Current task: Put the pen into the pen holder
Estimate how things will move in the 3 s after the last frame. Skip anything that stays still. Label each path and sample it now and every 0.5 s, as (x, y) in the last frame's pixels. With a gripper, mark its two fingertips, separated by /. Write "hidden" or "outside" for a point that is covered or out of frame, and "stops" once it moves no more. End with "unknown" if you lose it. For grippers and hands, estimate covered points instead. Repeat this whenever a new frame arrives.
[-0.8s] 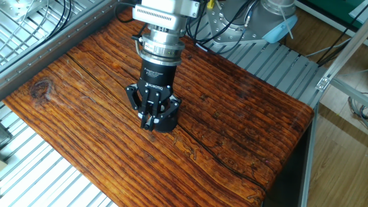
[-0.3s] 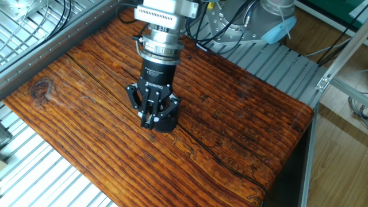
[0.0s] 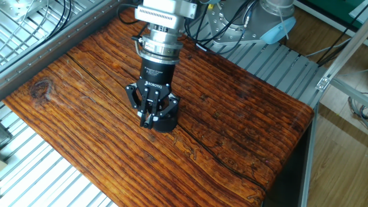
black and gray pen: (152, 117) (151, 116) (156, 117) (161, 117) stops
gripper: (144, 126)/(144, 126) (148, 127)/(138, 124) (152, 128)/(136, 123) (152, 128)/(136, 123) (146, 126)/(137, 123) (137, 127)/(135, 126) (128, 127)/(128, 126)

